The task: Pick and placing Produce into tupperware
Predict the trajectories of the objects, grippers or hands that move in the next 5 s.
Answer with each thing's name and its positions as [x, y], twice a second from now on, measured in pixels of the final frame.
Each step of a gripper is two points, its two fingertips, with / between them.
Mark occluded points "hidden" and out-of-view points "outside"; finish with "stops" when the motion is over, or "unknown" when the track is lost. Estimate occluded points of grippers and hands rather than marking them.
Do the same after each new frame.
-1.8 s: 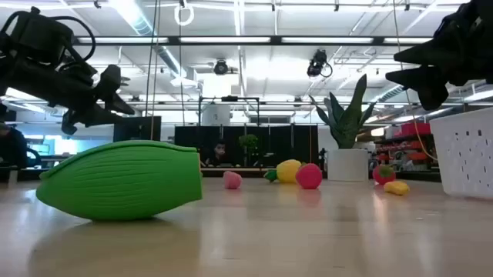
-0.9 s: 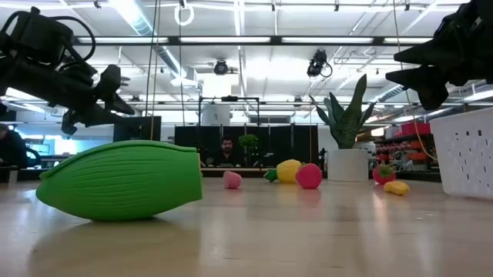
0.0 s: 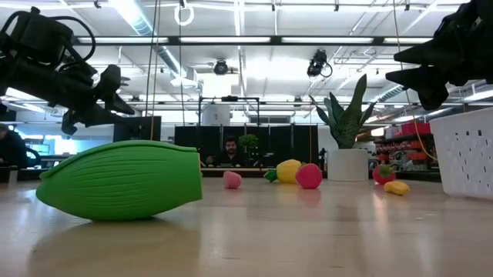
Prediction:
robot's left gripper: [125, 120]/[133, 113] [125, 120]/[133, 113] [125, 119]/[134, 112] [126, 120]/[134, 109] [142, 86]/[144, 71] [135, 27]/[134, 12] [138, 33]/[139, 18] [139, 36]/[140, 22] stops
robot's right gripper: [394, 58]/[385, 76] [394, 58]/[385, 76] [394, 58]/[385, 76] [394, 57]/[385, 74] outside outside outside outside [293, 85]/[300, 88] [292, 121]/[292, 124] [287, 146]/[287, 147]

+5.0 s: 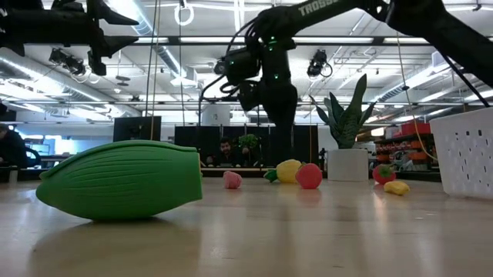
yellow toy pineapple: [286, 172] [286, 172] [286, 172] [286, 172] [286, 172] [286, 171] [293, 145] [328, 63] [414, 55] [484, 85] hidden
robot's left gripper: [139, 38]/[140, 24] [139, 38]/[140, 24] [139, 39]/[140, 25] [139, 40]/[140, 26] [140, 41]/[141, 27] [140, 41]/[141, 27] [140, 42]/[141, 28] [140, 43]/[141, 29] [141, 49]/[143, 35] [142, 62]/[145, 49] [142, 62]/[145, 49]
robot's right gripper: [287, 146]/[287, 147] [281, 162]/[282, 161] [294, 173]/[294, 170] [295, 183]/[295, 178] [291, 181]/[291, 176] [291, 182]/[293, 178] [298, 161]/[301, 159] [309, 62]/[323, 69] [439, 54]/[476, 53] outside outside

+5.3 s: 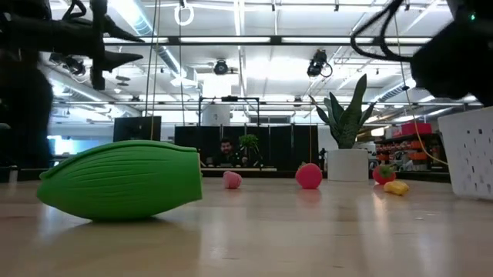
red toy strawberry with green top: [384, 175] [384, 175] [384, 175] [384, 175] [384, 175] [384, 175] [384, 175] [384, 175] [384, 175] [384, 175] [354, 142]
robot's left gripper: [144, 55]/[145, 41] [144, 43]/[144, 28] stops
robot's right gripper: outside outside [411, 71]/[439, 78] [392, 140]/[417, 142] [377, 162]/[398, 165] [382, 171]/[403, 173] [378, 171]/[395, 172] [380, 171]/[395, 172] [384, 171]/[391, 172] [387, 171]/[388, 171] [365, 129]/[366, 129]

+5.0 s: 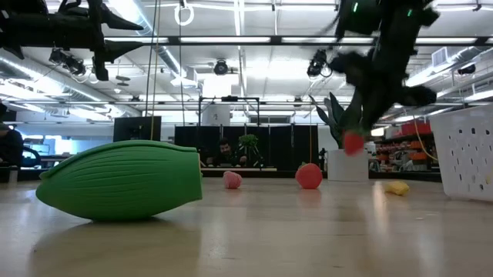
red toy strawberry with green top: [354, 142] [464, 99] hidden hidden hidden hidden hidden hidden hidden hidden hidden
red toy apple: [309, 176] [309, 176] [309, 176] [309, 176] [309, 176] [309, 176] [313, 176] [317, 176] [322, 175] [384, 107] [445, 38]
robot's left gripper: [144, 44]/[144, 29] [144, 46]/[145, 32] [153, 66]/[156, 53] [155, 68]/[158, 55] [152, 40]/[152, 25] [152, 38]/[151, 23] [152, 39]/[152, 24] [152, 40]/[152, 25] [153, 42]/[153, 28] [153, 43]/[153, 29] [154, 52]/[155, 38]
robot's right gripper: [365, 129]/[366, 129] [465, 50]/[466, 50] outside outside [402, 53]/[421, 61] [329, 81]/[342, 89] [305, 152]/[321, 157] [294, 172]/[310, 176] [303, 177]/[305, 177] [303, 98]/[304, 98] [446, 45]/[446, 45]

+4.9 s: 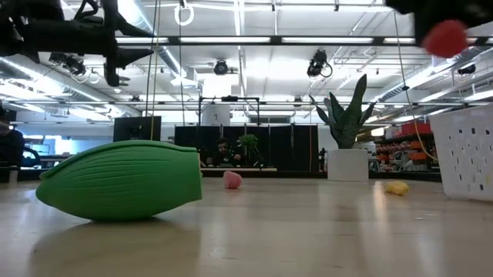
small yellow toy produce: [396, 188] [396, 188] [396, 188] [396, 188] [396, 188] [396, 188] [396, 188] [397, 188] [398, 187] [403, 175] [425, 112]
robot's right gripper: [417, 47]/[418, 47] outside outside outside outside [370, 74]/[390, 80] [368, 121]/[388, 124] [387, 163]/[406, 162] [394, 194]/[413, 190] [386, 196]/[394, 195] [352, 146]/[353, 147]

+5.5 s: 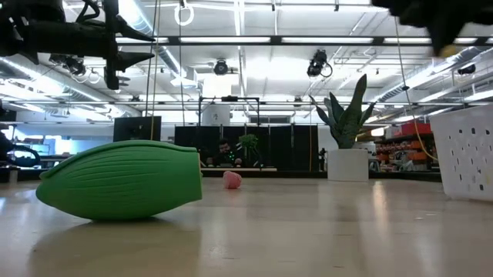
robot's left gripper: [155, 54]/[156, 40] [154, 54]/[156, 40] [155, 54]/[156, 40] [154, 54]/[156, 40] [157, 51]/[157, 36] [161, 32]/[159, 20] [174, 37]/[173, 23] [197, 104]/[194, 95] [180, 167]/[172, 162] [180, 175]/[174, 173] [186, 171]/[181, 170]
robot's right gripper: [439, 57]/[441, 58] outside outside outside [472, 71]/outside [335, 2]/[343, 12] [330, 24]/[338, 31] [319, 46]/[328, 52] stops

